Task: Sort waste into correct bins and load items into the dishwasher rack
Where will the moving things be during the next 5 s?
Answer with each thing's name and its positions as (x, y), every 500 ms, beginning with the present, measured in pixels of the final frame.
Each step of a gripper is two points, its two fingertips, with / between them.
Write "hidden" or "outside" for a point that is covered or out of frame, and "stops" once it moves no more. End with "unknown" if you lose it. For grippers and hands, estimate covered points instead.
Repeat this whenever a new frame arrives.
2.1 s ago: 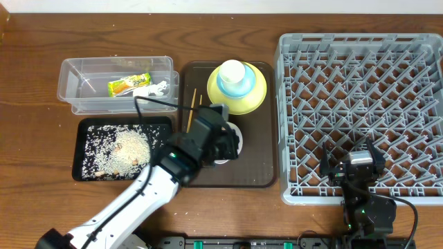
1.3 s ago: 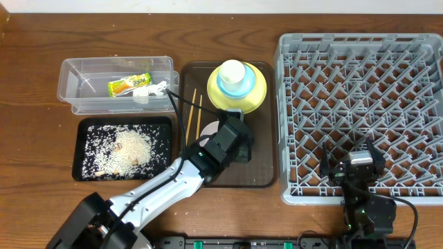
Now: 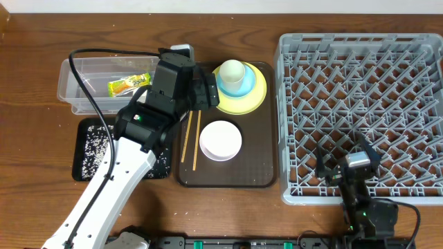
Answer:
robot's left gripper: (179, 83)/(213, 80) (179, 83)/(213, 80) (179, 83)/(213, 80) (179, 83)/(213, 80) (179, 82)/(213, 79) (129, 73)/(164, 62) (102, 97)/(137, 83) (106, 104)/(141, 90) stops
robot's right gripper: (316, 143)/(356, 134) (299, 155)/(335, 133) (310, 135)/(347, 119) (287, 84)/(302, 66) (273, 75)/(287, 74) (244, 65)/(264, 58) (221, 70)/(229, 65) (218, 83)/(224, 78) (220, 81)/(226, 76) (222, 81)/(227, 76) (225, 83)/(229, 80)

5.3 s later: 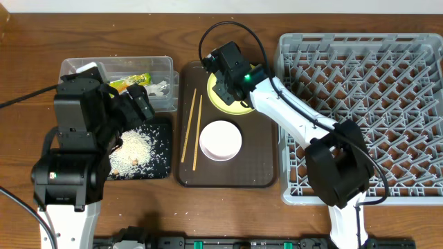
white cup: hidden hidden hidden hidden (266, 77) (279, 124) (286, 141) (291, 147) (296, 154) (298, 150) (301, 145)
robot's right gripper: (226, 84)/(230, 81) (227, 86)/(231, 82) (229, 84)/(230, 83) (229, 82)/(229, 82) (254, 73)/(254, 73) (287, 130)/(287, 130) (290, 145)/(290, 145) (305, 157)/(305, 157) (308, 151)/(308, 151) (304, 152)/(304, 152) (307, 158)/(307, 158)

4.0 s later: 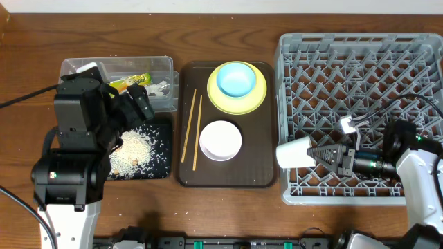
white cup: (296, 154) (298, 150) (301, 145) (303, 148) (306, 154) (309, 159) stops
robot's right gripper: (308, 151)/(308, 151) (304, 152)/(304, 152) (307, 158)/(307, 158) (310, 168)/(310, 168) (311, 165)/(317, 170) (332, 150)/(341, 155) (312, 142)/(322, 142) (295, 146)/(305, 144) (290, 153)/(293, 152) (290, 154)/(290, 154) (289, 154)/(289, 154)

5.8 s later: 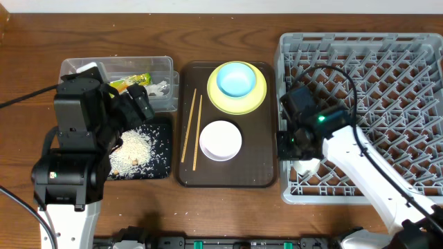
pale pink bowl: (221, 140) (221, 140) (221, 140) (221, 140) (224, 139) (238, 132) (269, 114) (299, 97) (301, 107) (302, 114) (307, 123)
robot's right gripper: (278, 151)/(290, 151) (252, 123)/(262, 121) (204, 144)/(210, 139) (203, 152)/(208, 147) (212, 155)/(212, 154) (211, 146)/(211, 146) (259, 118)/(259, 118) (303, 107)/(303, 107) (303, 115)/(303, 115) (306, 116)/(306, 116) (323, 118)/(324, 118)

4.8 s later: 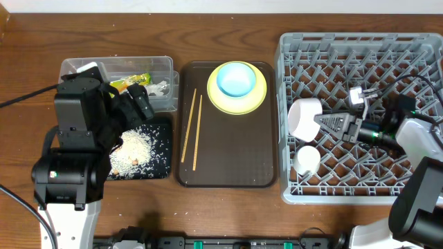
pale pink bowl: (305, 120) (309, 126) (309, 124) (309, 125) (309, 127) (311, 128) stops
robot's right gripper: (315, 118)/(316, 118) (334, 120)/(335, 121) (340, 105)/(344, 107) (292, 113)/(301, 110) (305, 122)/(314, 121) (309, 106)/(320, 105) (274, 109)/(307, 103) stops

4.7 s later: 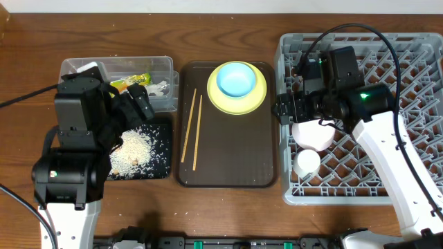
robot's right gripper: (273, 109)/(305, 104) (273, 109)/(305, 104) (273, 109)/(305, 104) (273, 109)/(305, 104) (271, 101)/(303, 96) (264, 83)/(288, 81) (218, 93)/(237, 83) (213, 94)/(231, 82) (222, 99)/(227, 95) (227, 99)/(230, 96) (222, 89)/(222, 89)

